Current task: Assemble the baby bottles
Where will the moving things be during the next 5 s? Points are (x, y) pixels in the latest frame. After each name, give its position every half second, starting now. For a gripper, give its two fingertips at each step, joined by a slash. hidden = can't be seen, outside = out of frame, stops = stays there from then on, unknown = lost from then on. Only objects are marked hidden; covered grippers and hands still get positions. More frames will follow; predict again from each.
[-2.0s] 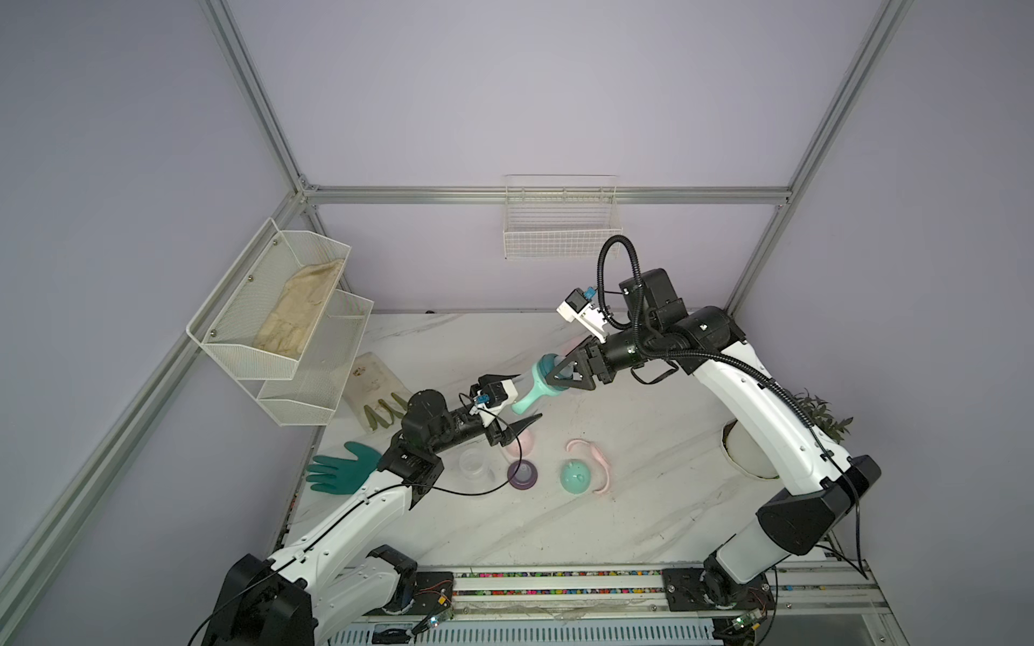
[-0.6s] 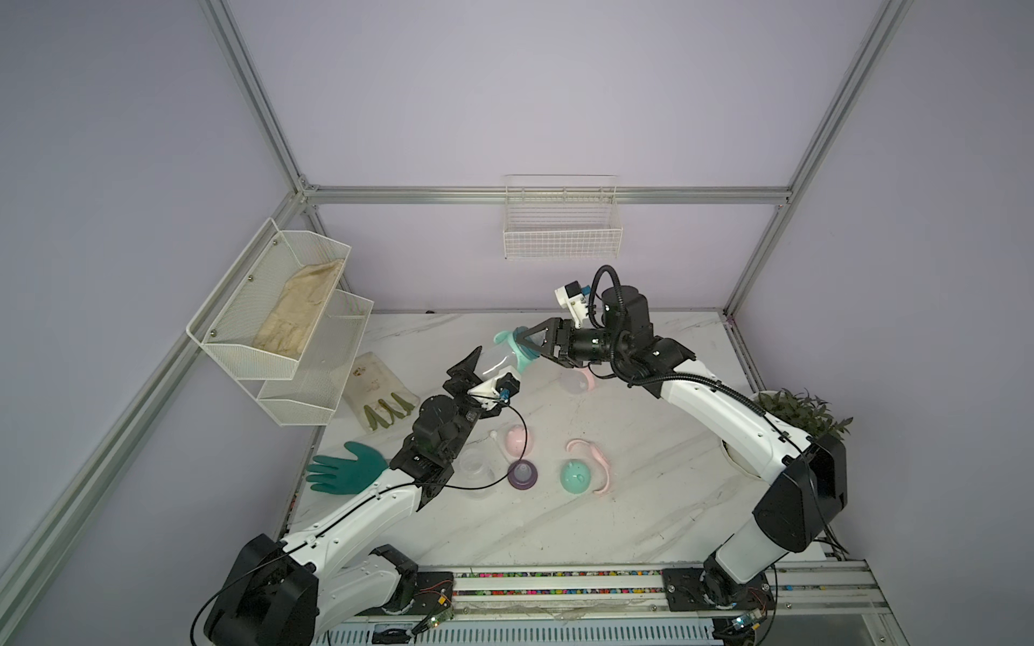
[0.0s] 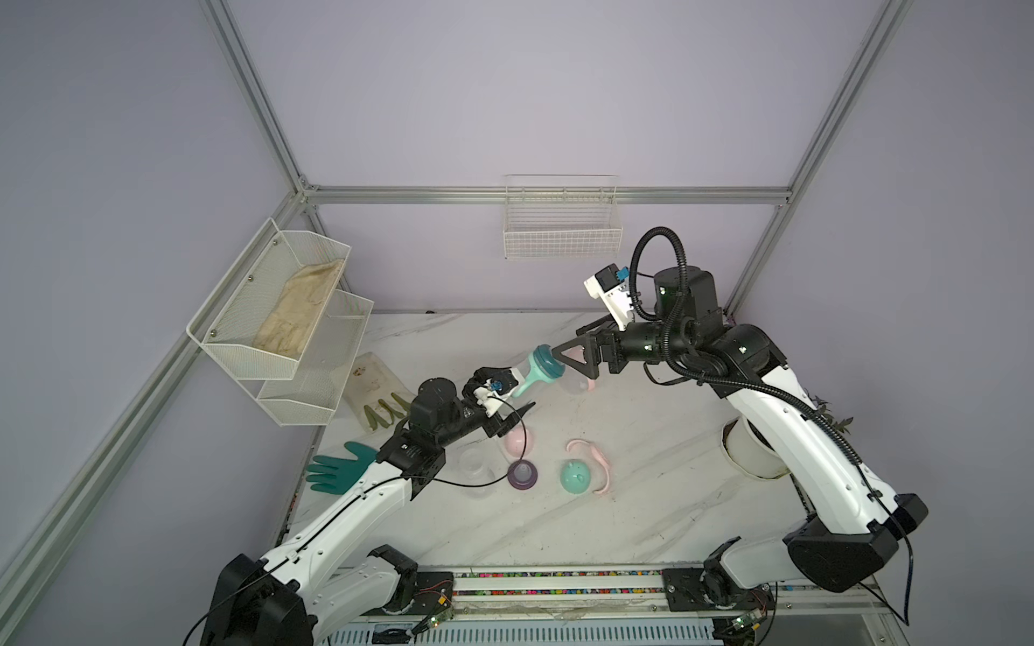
clear baby bottle with teal collar and handles: (535, 375) (544, 373) (536, 365) (524, 357) (520, 354) (520, 354) (533, 368) (546, 378) (549, 387) stops
robot's left gripper: (512, 371)/(532, 402) (540, 385)/(544, 420) (524, 364)/(539, 398) (503, 356)/(527, 385) (497, 353)/(522, 382) (497, 353)/(522, 382) (513, 368)/(533, 400) (540, 381)/(550, 417) (542, 393)/(550, 428) stops
robot's right gripper: (553, 353)/(576, 336) (567, 395)/(578, 364) (555, 373)/(570, 351) (530, 338)/(548, 330) (526, 341)/(545, 337) (525, 344)/(539, 342) (539, 364)/(549, 351) (561, 380)/(566, 356) (565, 391)/(569, 367) (566, 395)/(569, 371) (574, 396)/(578, 367)

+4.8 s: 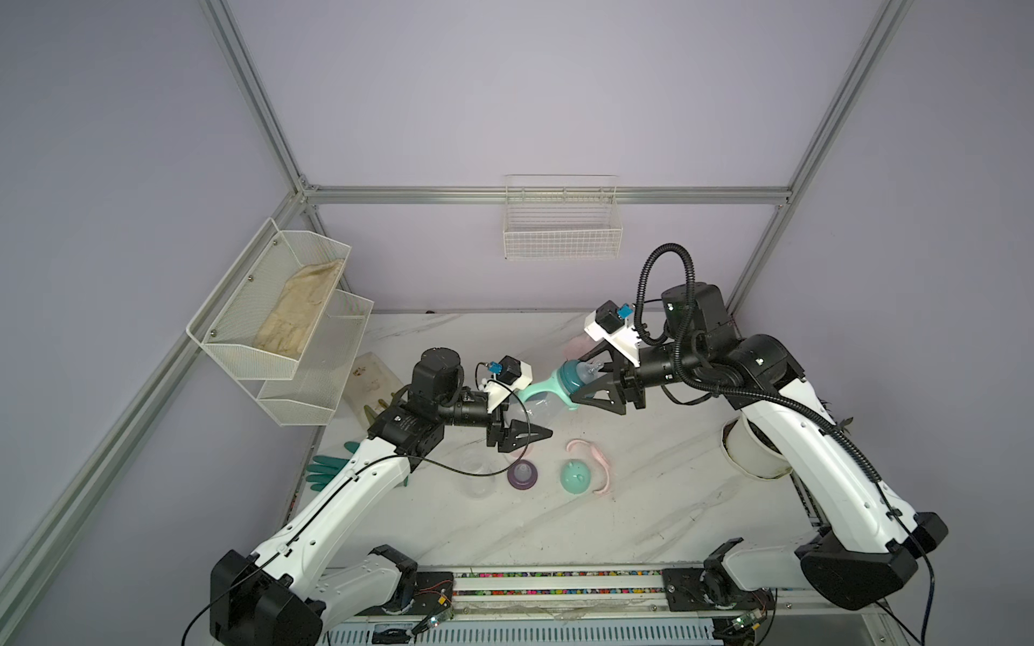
clear baby bottle with teal collar and handles: (554, 389) (554, 389) (536, 371) (517, 352) (510, 347) (504, 341) (520, 342) (544, 367) (548, 379) stops
robot's left gripper: (546, 396)/(551, 431) (544, 393)/(550, 429) (536, 387)/(546, 421) (493, 349)/(518, 377) (483, 337)/(510, 364) (476, 337)/(502, 360) (483, 343)/(512, 365) (546, 378)/(549, 410) (550, 390)/(546, 423) stops
robot's right gripper: (572, 396)/(576, 367) (570, 397)/(572, 368) (562, 388)/(565, 364) (522, 347)/(534, 339) (513, 337)/(530, 329) (509, 330)/(526, 333) (539, 337)/(566, 327) (570, 378)/(586, 343) (568, 387)/(576, 357) (565, 387)/(571, 365) (561, 388)/(566, 365)

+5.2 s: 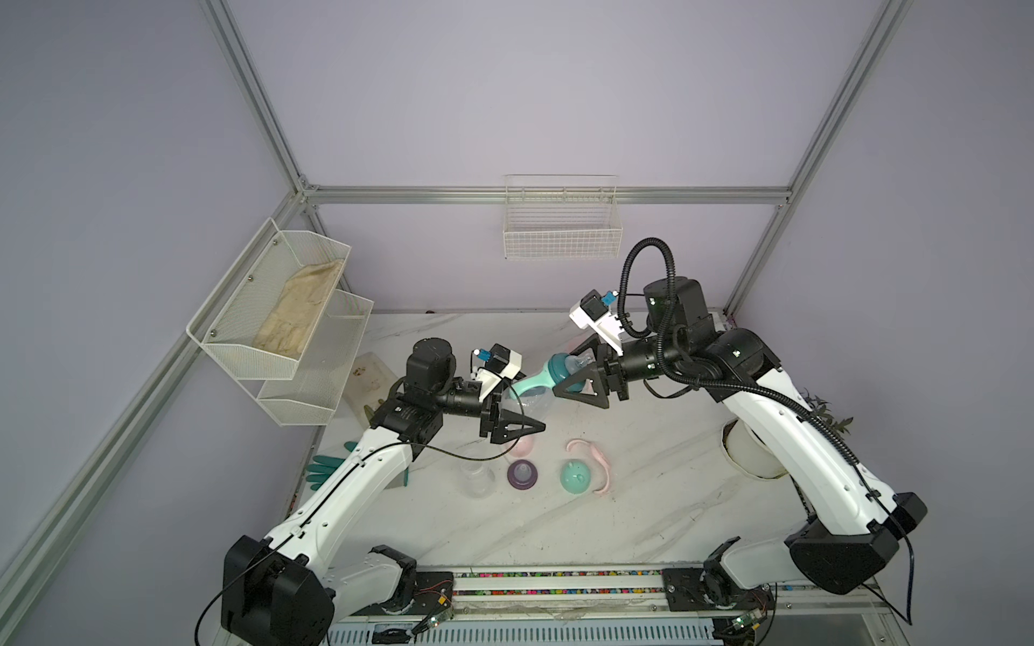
clear baby bottle with teal collar and handles: (545, 381) (545, 381) (546, 381) (541, 369) (521, 348) (507, 337) (519, 348) (548, 372) (554, 379) stops
robot's left gripper: (545, 391)/(544, 424) (545, 390)/(544, 423) (545, 390)/(544, 423) (538, 375)/(546, 409) (499, 346)/(523, 375) (474, 331)/(501, 354) (505, 352)/(528, 381) (547, 380)/(551, 414) stops
robot's right gripper: (555, 390)/(560, 367) (554, 390)/(560, 364) (559, 386)/(566, 360) (557, 374)/(563, 356) (527, 339)/(538, 333) (523, 328)/(533, 328) (564, 338)/(583, 315) (578, 386)/(587, 353) (576, 387)/(582, 355) stops

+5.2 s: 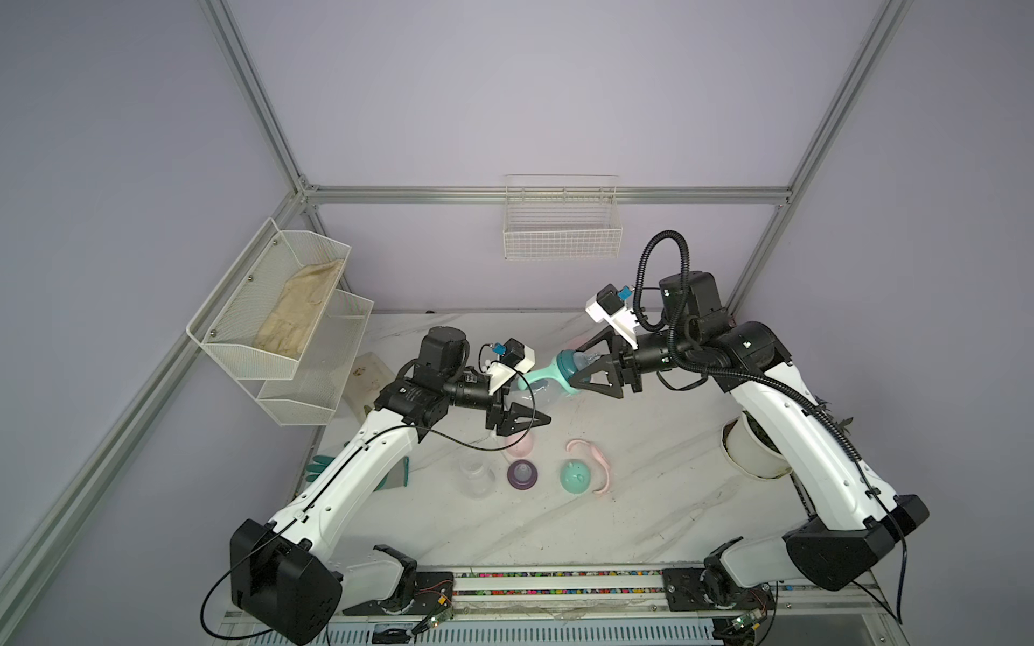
clear baby bottle with teal collar and handles: (553, 378) (548, 369) (545, 360) (548, 355) (552, 350) (545, 370) (536, 397) stops
robot's left gripper: (546, 384)/(550, 416) (525, 363)/(540, 394) (538, 368)/(547, 401) (544, 373)/(550, 406) (512, 367)/(538, 402) (469, 358)/(508, 382) (463, 355)/(503, 379) stops
robot's right gripper: (569, 381)/(572, 359) (557, 359)/(564, 344) (557, 365)/(560, 346) (559, 369)/(559, 349) (555, 347)/(569, 331) (540, 364)/(562, 352) (528, 389)/(550, 377) (528, 392)/(551, 380) (528, 391)/(555, 377) (549, 389)/(577, 372) (568, 475)/(594, 459)

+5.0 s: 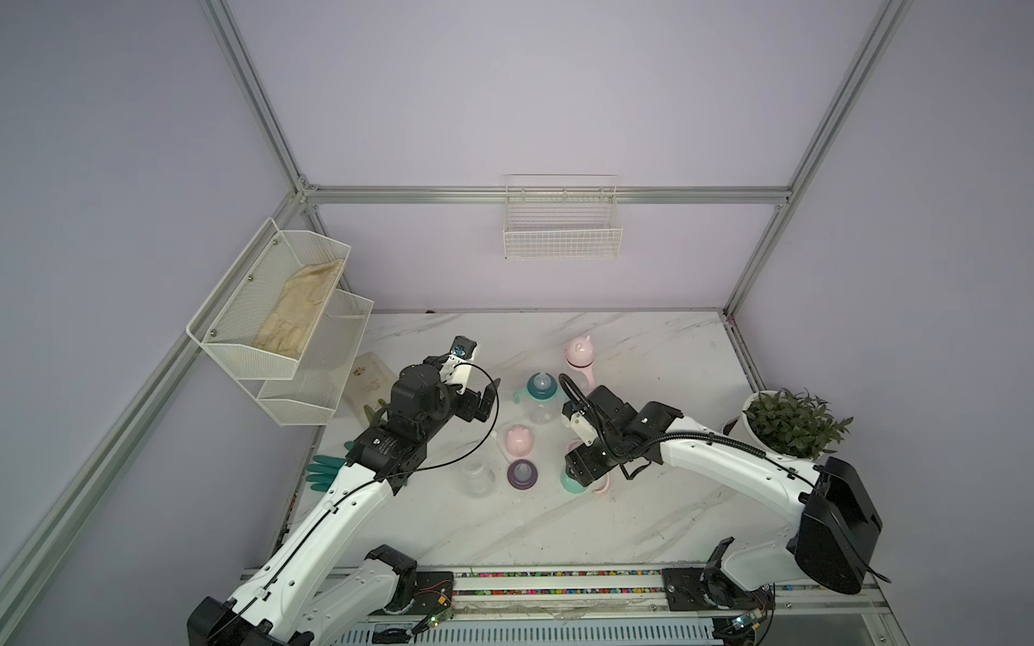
teal dome cap: (575, 475) hidden hidden hidden (526, 374) hidden (541, 378) stops
robot's left gripper: (456, 359)/(498, 381) (456, 359)/(498, 380) (456, 359)/(498, 380) (456, 359)/(498, 380) (456, 359)/(498, 381) (451, 359)/(494, 380) (451, 359)/(494, 380) (452, 361)/(495, 382) (455, 363)/(496, 385) (463, 366)/(503, 386) (486, 351)/(524, 369)
robot's right gripper: (568, 474)/(593, 457) (564, 478)/(590, 463) (562, 486)/(587, 469) (553, 474)/(574, 461) (517, 384)/(539, 369) (529, 369)/(550, 356) (530, 382)/(551, 368) (531, 388)/(554, 372) (530, 389)/(554, 372) (532, 366)/(557, 351) (538, 359)/(552, 353)

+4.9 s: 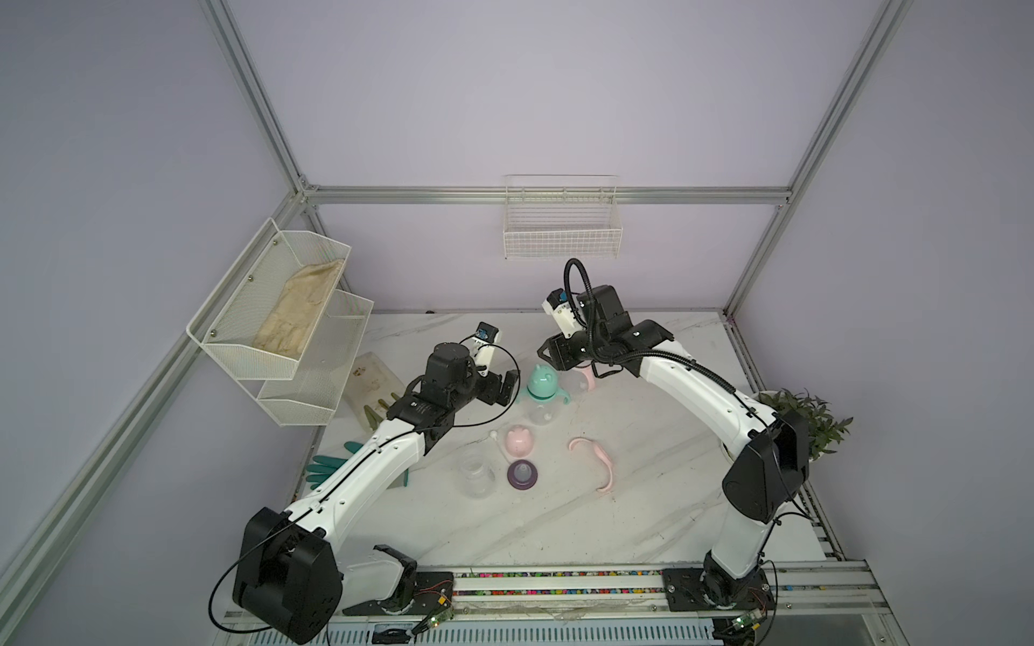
clear baby bottle with teal collar and handles: (541, 397) (541, 397) (541, 397) (541, 397) (539, 398) (535, 399) (532, 400) hidden (515, 415) (501, 409) (495, 406)
teal dome cap: (543, 381) (543, 381) (543, 381) (543, 381) (541, 383) (538, 385) (535, 387) hidden hidden (514, 420) (513, 419)
robot's left gripper: (481, 355)/(519, 372) (500, 355)/(535, 373) (506, 356)/(540, 372) (506, 354)/(539, 369) (510, 355)/(541, 368) (513, 358)/(544, 368) (521, 359)/(549, 368) (524, 383)/(552, 392) (516, 395)/(546, 406) (476, 334)/(509, 341) (467, 371)/(497, 376)
robot's right gripper: (537, 354)/(552, 346) (540, 361)/(554, 357) (539, 356)/(553, 352) (536, 363)/(549, 360) (537, 361)/(551, 359) (541, 360)/(557, 360) (546, 361)/(562, 363) (550, 397)/(567, 397) (543, 384)/(561, 383) (522, 412)/(542, 404) (505, 430)/(526, 418)

